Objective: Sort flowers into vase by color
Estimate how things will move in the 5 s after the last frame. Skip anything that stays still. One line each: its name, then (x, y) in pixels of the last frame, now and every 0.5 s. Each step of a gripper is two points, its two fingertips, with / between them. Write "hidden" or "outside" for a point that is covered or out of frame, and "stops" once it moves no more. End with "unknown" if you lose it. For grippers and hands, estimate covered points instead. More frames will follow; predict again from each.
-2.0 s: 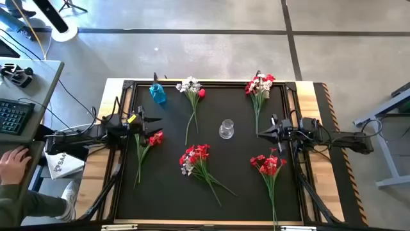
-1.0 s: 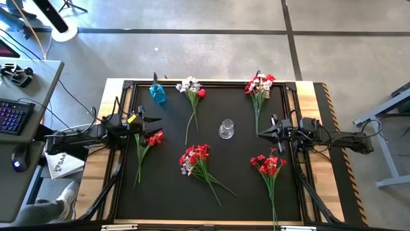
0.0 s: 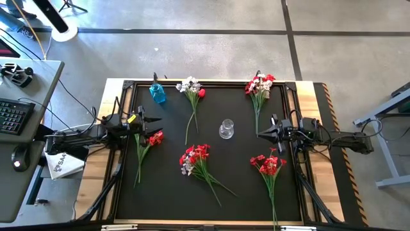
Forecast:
white flower bunch: (191, 96) (191, 96) (191, 96) (191, 96) (191, 96) (191, 96) (191, 96) (191, 96) (191, 96) (198, 94) (209, 82)
left gripper: (162, 119)/(162, 129) (162, 115)/(163, 124) (162, 111)/(164, 119) (163, 108)/(166, 116) (171, 109)/(175, 116) (182, 115)/(186, 124) (189, 114)/(194, 122) (192, 107)/(199, 111) (192, 107)/(196, 109) (194, 105)/(196, 107) (199, 98)/(201, 100)

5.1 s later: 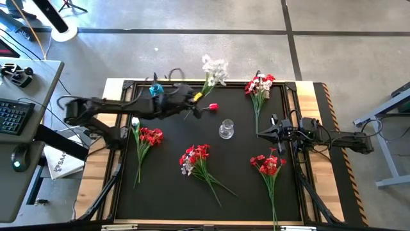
white flower bunch: (211, 79) (156, 62) (152, 56) (151, 53) (155, 54) (153, 60) (151, 66) stops
left gripper: (200, 97)/(202, 99) (158, 77)/(161, 78) (155, 70)/(158, 71) (153, 66)/(156, 68) (156, 66)/(158, 68) (156, 69)/(160, 72) (156, 72)/(162, 77) (153, 75)/(161, 79) (154, 69)/(161, 74) (158, 87)/(166, 94) (160, 114)/(165, 123)

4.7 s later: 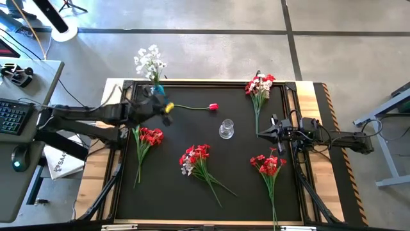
red flower bunch: (269, 175) (269, 175) (269, 175) (269, 175) (269, 175) (269, 175) (266, 173) (252, 158) (256, 142) (257, 120) (247, 114)
left gripper: (161, 100)/(169, 108) (159, 123)/(162, 132) (157, 141)/(156, 151) stops
right gripper: (258, 133)/(258, 135) (259, 129)/(259, 131) (259, 126)/(259, 128) (255, 133)/(255, 136) (264, 162)/(259, 167) (272, 181)/(263, 184) (271, 184)/(265, 186) (262, 172)/(259, 173) (252, 149)/(251, 151) (249, 128)/(248, 131) (243, 124)/(242, 127)

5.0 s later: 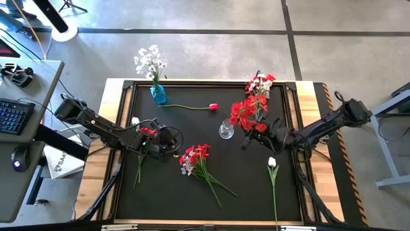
red tulip: (195, 107) (195, 107) (195, 107) (195, 107) (195, 107) (195, 107) (195, 107) (195, 107) (193, 106) (192, 105) (185, 112)
red flower bunch: (247, 114) (245, 113) (238, 116) (235, 121) stops
left gripper: (158, 142)/(156, 153) (158, 142)/(156, 153) (158, 142)/(156, 153) (158, 142)/(156, 153) (173, 132)/(171, 143) (190, 117)/(189, 128) (200, 104)/(198, 115) (200, 105)/(200, 110) (198, 105)/(198, 108) (197, 105)/(197, 107) (191, 108)/(190, 116)
right gripper: (243, 124)/(242, 127) (240, 124)/(239, 127) (241, 120)/(239, 130) (249, 127)/(245, 141) (245, 141)/(241, 152) (237, 146)/(234, 155) stops

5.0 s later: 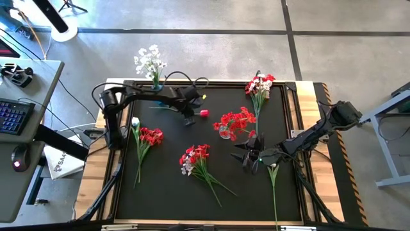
red tulip: (185, 112) (185, 112) (185, 114) (188, 112) (193, 126) (197, 153) (201, 168) (205, 165) (222, 154) (250, 133) (248, 117)
left gripper: (191, 108)/(190, 116) (192, 110)/(191, 117) (193, 113)/(192, 117) (195, 111)/(195, 113) (197, 124)/(196, 127) (197, 152)/(196, 154) (198, 166)/(196, 170) (197, 160)/(194, 168) (190, 156)/(187, 166) (179, 153)/(174, 163) (179, 149)/(174, 159)
right gripper: (234, 146)/(231, 155) (234, 145)/(231, 154) (234, 144)/(231, 153) (233, 145)/(230, 154) (225, 150)/(223, 161) (212, 158)/(210, 170) (205, 163)/(204, 174) (207, 163)/(207, 168) (223, 155)/(223, 158) (252, 137)/(251, 139) (253, 120)/(252, 123)

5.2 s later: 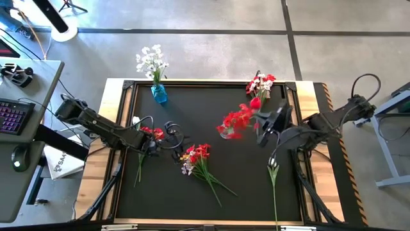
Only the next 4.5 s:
red tulip: (249, 111) (227, 117) (227, 119) (231, 124) (231, 126) stops
red flower bunch: (237, 122) (227, 120) (226, 119) (229, 121) stops
left gripper: (179, 146)/(175, 157) (179, 146)/(175, 157) (179, 146)/(175, 157) (179, 146)/(175, 157) (179, 146)/(175, 157) (179, 146)/(175, 157) (179, 146)/(175, 157) (179, 146)/(175, 157) (174, 146)/(169, 157) (157, 147)/(152, 157)
right gripper: (253, 114)/(252, 116) (230, 118)/(229, 121) (229, 118)/(229, 121) (236, 110)/(235, 124) (238, 115)/(236, 129) (240, 111)/(236, 126) (241, 108)/(236, 123) (245, 110)/(238, 127) (252, 138)/(246, 152) (252, 160)/(246, 171)

